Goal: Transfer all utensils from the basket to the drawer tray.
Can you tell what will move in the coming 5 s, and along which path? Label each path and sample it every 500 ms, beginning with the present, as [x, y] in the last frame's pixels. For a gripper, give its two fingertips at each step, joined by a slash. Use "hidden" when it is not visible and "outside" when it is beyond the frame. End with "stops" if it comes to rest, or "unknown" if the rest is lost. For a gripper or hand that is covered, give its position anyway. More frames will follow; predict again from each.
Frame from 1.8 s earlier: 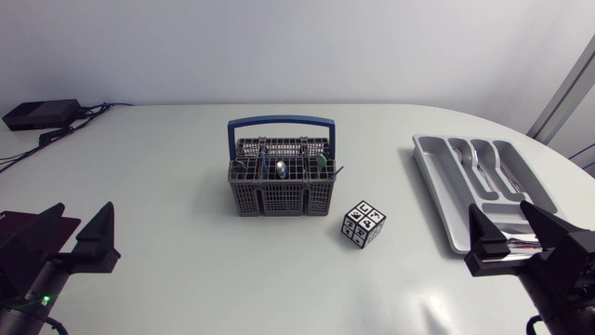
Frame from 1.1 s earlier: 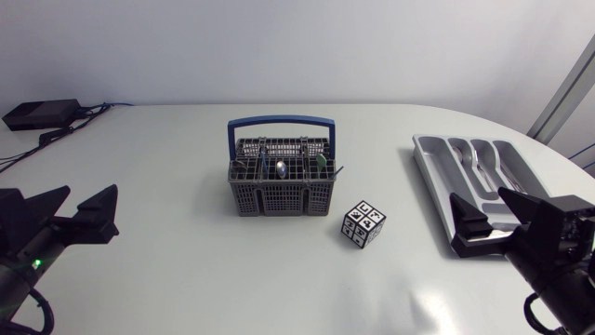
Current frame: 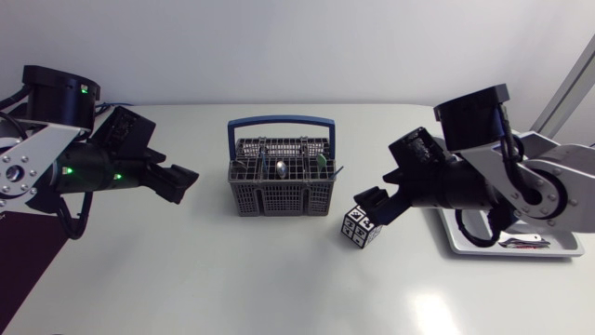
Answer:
blue chopstick: [327, 185] [327, 185] [327, 185] [327, 184] [336, 155] [386, 164] [444, 185] [469, 205] [454, 216] stops
robot's left gripper: [166, 156]/[201, 177] [183, 154]/[213, 177] [197, 144]/[227, 169] [209, 148]/[237, 175] [211, 146]/[240, 173] [222, 148]/[249, 177] [228, 148]/[254, 178] [236, 152]/[260, 183] [246, 148]/[269, 177] [261, 146]/[272, 158] [271, 150]/[271, 151]
robot's right gripper: [353, 201]/[384, 181] [335, 183]/[352, 171] [331, 178]/[340, 171] [331, 173]/[332, 173] [337, 147]/[338, 146] [394, 110]/[394, 110] [475, 157]/[476, 157] [472, 189]/[472, 189] [448, 182]/[472, 180] [423, 189]/[454, 181] [412, 192]/[443, 182]

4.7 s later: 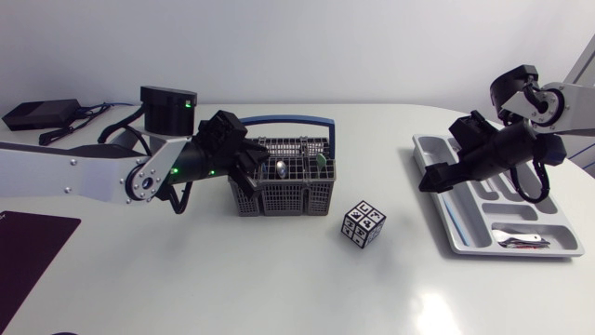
blue chopstick: [263, 177] [262, 173] [258, 137] [275, 147] [293, 159] [304, 168] [314, 166] [397, 168] [458, 193] [453, 216] [453, 216]
robot's left gripper: [268, 148]/[272, 154] [270, 146]/[270, 146] [265, 100]/[265, 100] [270, 77]/[270, 77] [291, 103]/[291, 103] [302, 111]/[302, 111] [272, 64]/[286, 62] [211, 71]/[232, 93] [221, 142]/[230, 175] [226, 133]/[231, 168] [236, 150]/[234, 176]
robot's right gripper: [418, 192]/[449, 183] [406, 194]/[437, 182] [384, 191]/[414, 170] [330, 184]/[360, 152] [298, 202]/[321, 172] [300, 187]/[307, 178] [308, 194]/[309, 193] [404, 178]/[404, 177] [452, 203]/[452, 203] [447, 213]/[467, 212] [422, 209]/[453, 203]

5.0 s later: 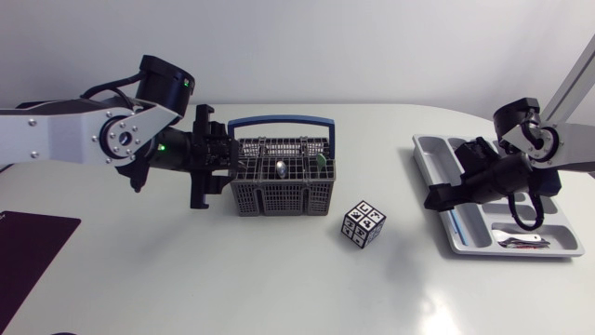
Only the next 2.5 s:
metal fork: [247, 181] [247, 181] [247, 179] [244, 169] [242, 152] [260, 157]
robot's left gripper: [236, 150]/[234, 176] [244, 155]/[242, 165] [244, 155]/[242, 162] [239, 143]/[238, 151] [229, 111]/[229, 111] [234, 119]/[234, 119]
robot's right gripper: [422, 209]/[453, 203] [405, 209]/[437, 201] [401, 209]/[433, 200] [405, 210]/[438, 199] [408, 208]/[443, 196] [396, 201]/[431, 183]

